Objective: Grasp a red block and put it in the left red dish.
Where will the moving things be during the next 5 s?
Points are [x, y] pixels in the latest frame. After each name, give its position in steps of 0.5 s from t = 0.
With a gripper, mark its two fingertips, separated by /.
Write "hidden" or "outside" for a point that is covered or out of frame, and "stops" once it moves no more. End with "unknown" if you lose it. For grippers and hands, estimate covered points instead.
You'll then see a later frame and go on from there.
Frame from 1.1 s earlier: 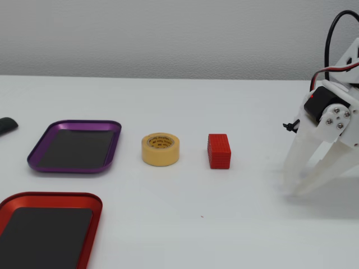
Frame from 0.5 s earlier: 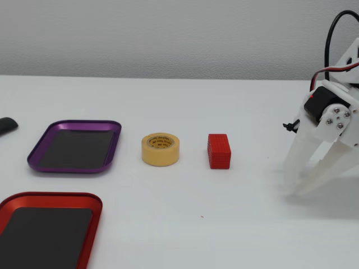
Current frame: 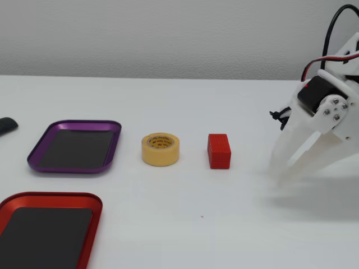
red block: [219, 151] [219, 151] [219, 151] [219, 151] [219, 151] [219, 147] [219, 129] [193, 91] [123, 144] [69, 211] [41, 248]
white robot gripper: [271, 179]/[279, 186] [240, 155]/[269, 165] [208, 131]/[258, 144] [191, 123]/[251, 136] [195, 136]/[248, 149] [199, 144]/[244, 155] [201, 127]/[234, 131] [170, 81]/[211, 96] [98, 132]/[143, 149] [52, 197]/[94, 209] [38, 227]/[76, 238]

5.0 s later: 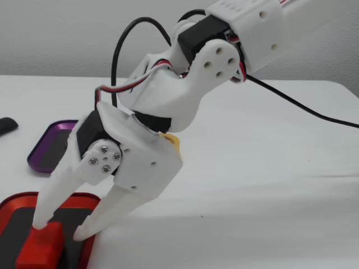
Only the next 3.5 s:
red block: [41, 248] [34, 252] stops
white robot gripper: [38, 227]/[76, 238] [19, 168]/[88, 188] [114, 84]/[184, 111] [210, 89]/[263, 116] [238, 112]/[273, 149] [254, 140]/[278, 164] [269, 168]/[283, 180] [279, 184]/[286, 189]

